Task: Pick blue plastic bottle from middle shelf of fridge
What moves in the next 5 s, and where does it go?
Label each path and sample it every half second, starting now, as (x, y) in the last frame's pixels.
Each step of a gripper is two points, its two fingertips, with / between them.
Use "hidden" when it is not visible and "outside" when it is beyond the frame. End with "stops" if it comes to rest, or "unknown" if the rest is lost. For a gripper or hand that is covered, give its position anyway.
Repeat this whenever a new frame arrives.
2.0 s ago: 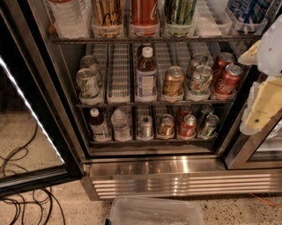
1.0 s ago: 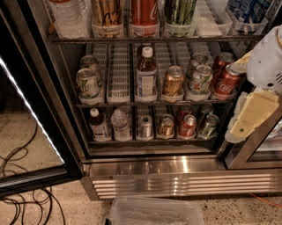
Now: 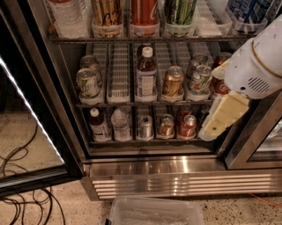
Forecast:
yellow two-finger gripper: (203, 137)/(212, 73) (182, 134)/(206, 84) (164, 124)/(204, 86) (161, 117)/(204, 83) (154, 112)/(200, 84) (150, 110)/(201, 88) (152, 104)/(208, 84) (154, 101)/(210, 82) (155, 98)/(213, 79) (154, 93)/(214, 74) (148, 93)/(209, 73)

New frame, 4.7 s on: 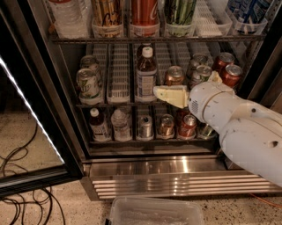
tea bottle with blue label and white cap: (146, 74) (146, 74) (146, 74) (146, 74) (146, 74) (146, 73) (146, 73) (144, 71) (142, 69) stops
tea bottle with blue label and white cap: (145, 62) (145, 62) (145, 62) (145, 62) (145, 62) (145, 62) (145, 62) (145, 59) (145, 57) (145, 55) (145, 54)
yellow two-finger gripper: (154, 91)/(215, 73) (145, 95)/(206, 74) (136, 98)/(197, 75) (128, 100)/(187, 78) (128, 98)/(186, 78) (121, 91)/(174, 76) (113, 83)/(161, 74) (122, 78)/(160, 74) (124, 76)/(160, 73) (127, 74)/(159, 72) (128, 74)/(158, 72)

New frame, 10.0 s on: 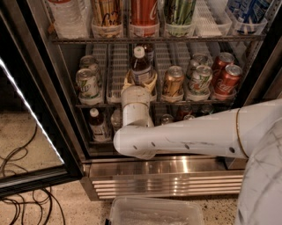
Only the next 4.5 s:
tea bottle with blue label and white cap: (141, 70) (141, 70) (141, 69) (143, 67) (142, 65) (140, 64) (140, 62) (135, 67) (135, 88) (135, 105)
tea bottle with blue label and white cap: (145, 56) (145, 56) (145, 56) (145, 58) (145, 62) (145, 67) (146, 72) (147, 74) stops
yellow two-finger gripper: (129, 70)/(156, 73) (129, 70)/(155, 71) (129, 69)/(155, 70) (130, 67)/(157, 67) (128, 67)/(156, 67) (125, 68)/(155, 67) (123, 69)/(155, 67) (119, 75)/(150, 73) (116, 95)/(149, 95) (115, 111)/(149, 112)

